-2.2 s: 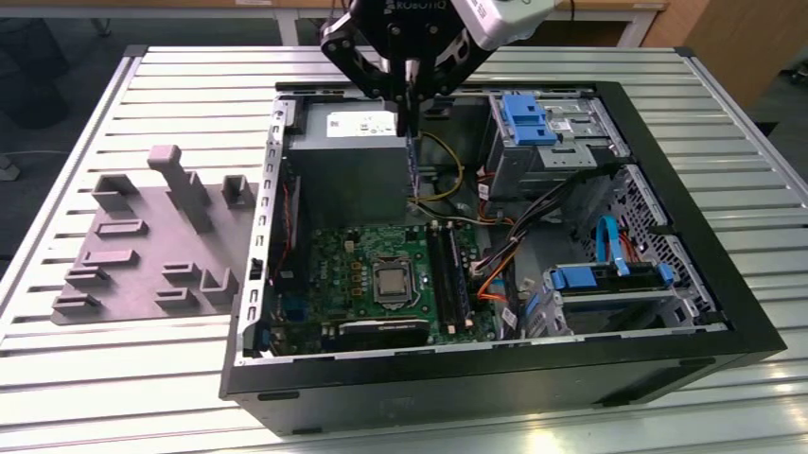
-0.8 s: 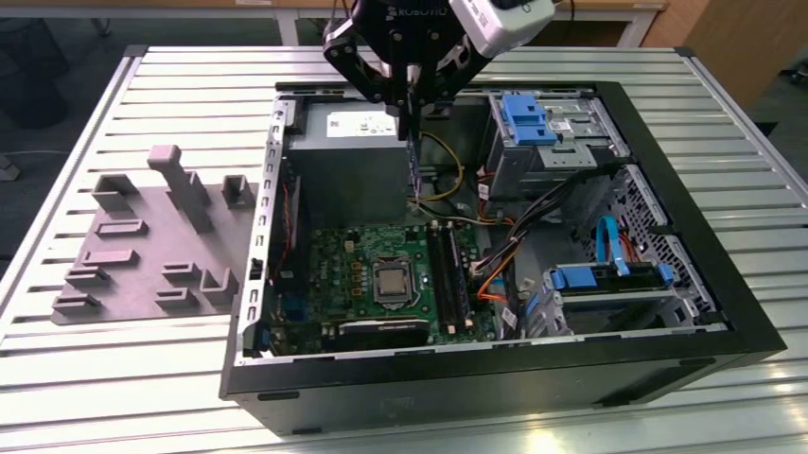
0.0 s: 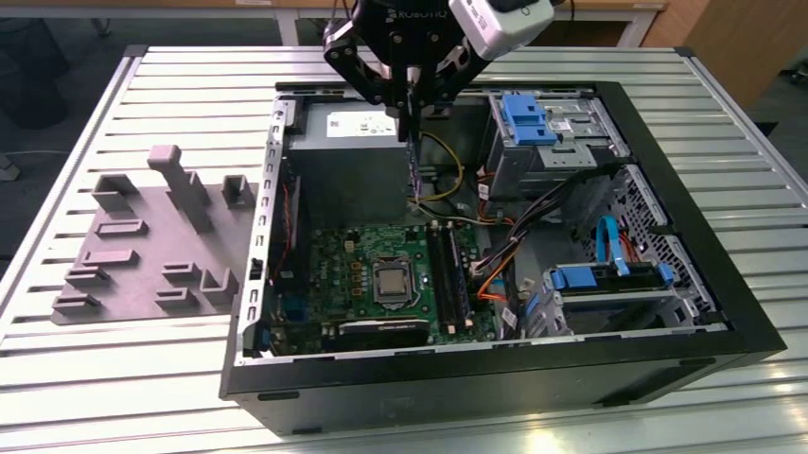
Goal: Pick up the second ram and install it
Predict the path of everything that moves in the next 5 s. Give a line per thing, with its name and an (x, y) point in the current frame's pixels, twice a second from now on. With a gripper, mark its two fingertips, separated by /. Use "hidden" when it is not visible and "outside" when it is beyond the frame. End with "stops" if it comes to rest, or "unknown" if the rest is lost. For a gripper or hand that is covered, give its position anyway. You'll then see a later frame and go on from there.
RAM stick: (413, 163) (413, 163) (414, 165) (416, 173) (420, 180) (424, 186) (428, 192) (432, 197) (433, 201) (437, 208) (439, 213)
gripper: (408, 147)/(404, 147) (408, 147)/(404, 147) (408, 147)/(404, 148) (411, 153)/(407, 153) (414, 160)/(410, 161) (424, 167)/(420, 167) (429, 173)/(425, 173) (430, 178)/(426, 178) (431, 182)/(427, 182) (431, 187)/(428, 187) (437, 191)/(433, 192)

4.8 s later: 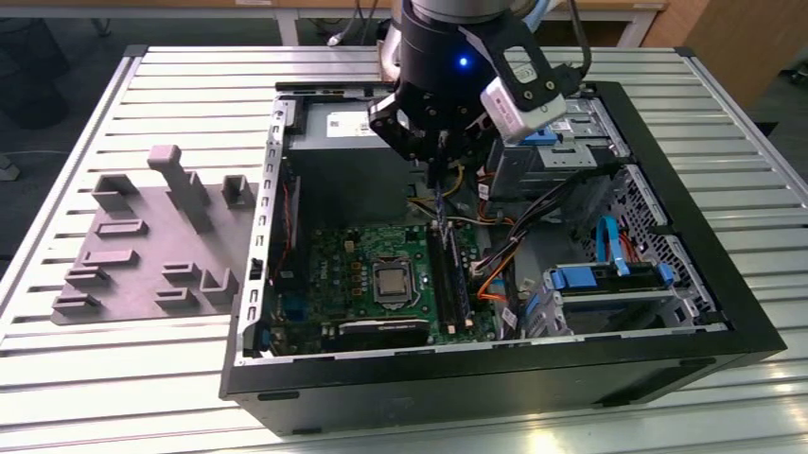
RAM stick: (439, 212) (439, 214) (439, 216) (443, 221) (446, 225) (447, 227) (446, 231) (444, 235) (442, 238) (441, 244) (440, 249)
gripper: (435, 189)/(431, 190) (437, 195)/(433, 195) (437, 196)/(433, 196) (439, 197)/(435, 197) (442, 202)/(438, 203) (442, 205)/(438, 205) (441, 208)/(438, 209) (441, 213)/(437, 213) (440, 218)/(437, 218) (440, 223)/(436, 223) (439, 227)/(436, 227)

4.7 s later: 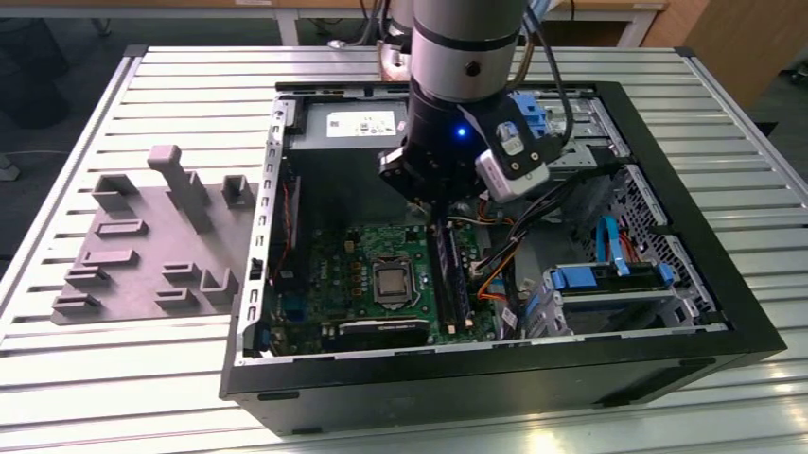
RAM stick: (441, 246) (440, 251) (440, 254) (441, 255) (442, 258) (442, 261) (442, 265) (442, 266) stops
gripper: (439, 224)/(436, 225) (439, 229)/(435, 229) (438, 233)/(435, 234) (439, 233)/(436, 234) (440, 237)/(437, 237) (440, 242)/(437, 242) (442, 247)/(439, 248) (442, 248)/(439, 248) (442, 249)/(439, 249) (442, 254)/(439, 254) (442, 258)/(439, 258)

